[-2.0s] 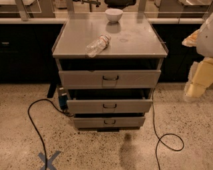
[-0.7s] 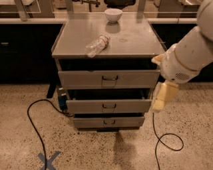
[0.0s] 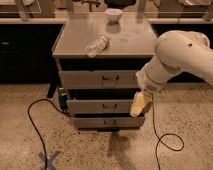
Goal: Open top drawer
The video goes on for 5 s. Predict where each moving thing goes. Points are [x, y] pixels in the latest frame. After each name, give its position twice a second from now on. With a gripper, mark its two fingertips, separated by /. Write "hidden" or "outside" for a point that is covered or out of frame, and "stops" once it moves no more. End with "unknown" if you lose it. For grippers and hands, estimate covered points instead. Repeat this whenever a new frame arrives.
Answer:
robot gripper with yellow fingers: [136, 74]/[133, 115] [133, 67]/[129, 109] [130, 61]/[125, 102] [128, 57]/[122, 97] [128, 58]/[121, 94] [126, 60]/[119, 93] [123, 64]/[117, 98] [120, 66]/[115, 98] [114, 67]/[110, 98] [110, 67]/[106, 96] [109, 67]/[104, 95]

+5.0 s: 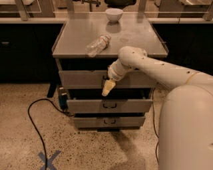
robot gripper with yellow fingers: [109, 67]/[104, 95] [110, 68]/[107, 96] [112, 69]/[110, 96] [114, 77]/[115, 103] [113, 79]/[115, 104] [113, 70]/[114, 97] [112, 60]/[113, 90] [113, 63]/[113, 90] [114, 65]/[113, 90] [116, 71]/[116, 96] [116, 72]/[117, 97]

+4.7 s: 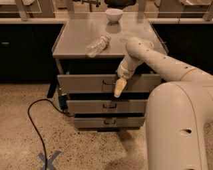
grey top drawer: [110, 67] [110, 67] [110, 69] [110, 71] [110, 71] [110, 75] [110, 80] [111, 84] [111, 89] [111, 92] [111, 95]
robot gripper with yellow fingers: [116, 71]/[116, 97] [116, 72]/[117, 97] [118, 75]/[119, 100] [120, 78]/[121, 104] [120, 78]/[122, 105] [122, 83]/[126, 110] [125, 87]/[129, 115] [127, 92]/[133, 120] [128, 96]/[137, 125] [130, 101]/[142, 131] [133, 107]/[150, 138]

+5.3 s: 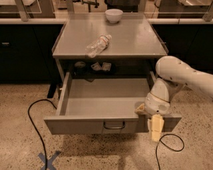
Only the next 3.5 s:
grey top drawer: [111, 97] [112, 98] [112, 100] [112, 103] [112, 109] stops
robot gripper with yellow fingers: [135, 112]/[154, 143] [136, 115]/[157, 146] [137, 118]/[159, 150] [138, 123]/[163, 156] [138, 132]/[170, 167] [137, 133]/[168, 167] [135, 133]/[168, 167] [135, 134]/[169, 168]

